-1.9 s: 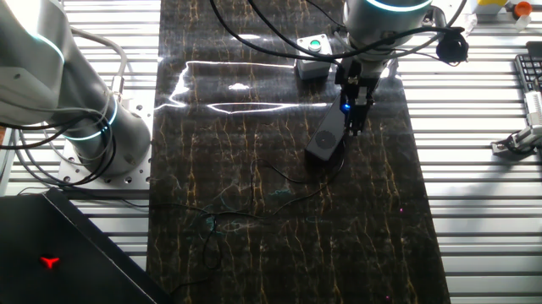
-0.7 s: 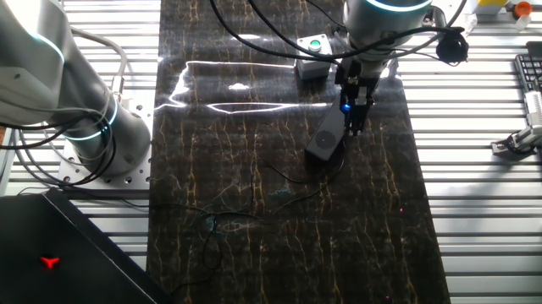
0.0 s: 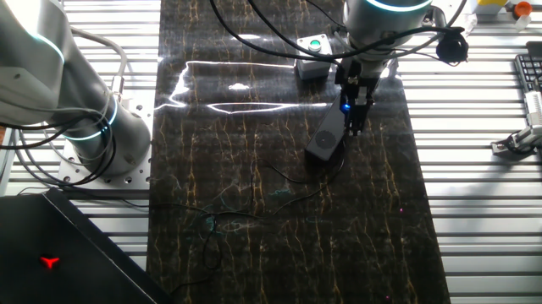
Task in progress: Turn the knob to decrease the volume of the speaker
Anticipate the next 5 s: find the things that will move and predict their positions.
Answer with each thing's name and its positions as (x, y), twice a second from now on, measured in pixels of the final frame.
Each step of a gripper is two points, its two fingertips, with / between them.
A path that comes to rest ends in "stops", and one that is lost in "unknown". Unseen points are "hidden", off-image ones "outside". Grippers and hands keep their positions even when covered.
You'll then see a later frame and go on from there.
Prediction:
gripper: (344, 87)/(348, 130) (344, 87)/(348, 130) (344, 88)/(348, 130) (344, 100)/(346, 122) (344, 111)/(345, 112) (351, 100)/(351, 100) (365, 96)/(365, 96) (363, 96)/(363, 96) (359, 91)/(362, 105) (357, 91)/(360, 106) (355, 93)/(356, 108)

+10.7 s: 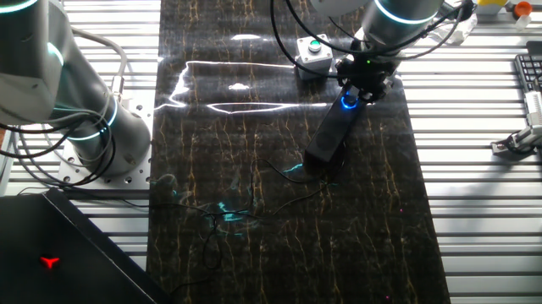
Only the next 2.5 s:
gripper: (347, 99)/(356, 104) (347, 99)/(356, 103) (347, 99)/(356, 103) (345, 95)/(360, 103) (350, 86)/(360, 94) (354, 79)/(354, 79)

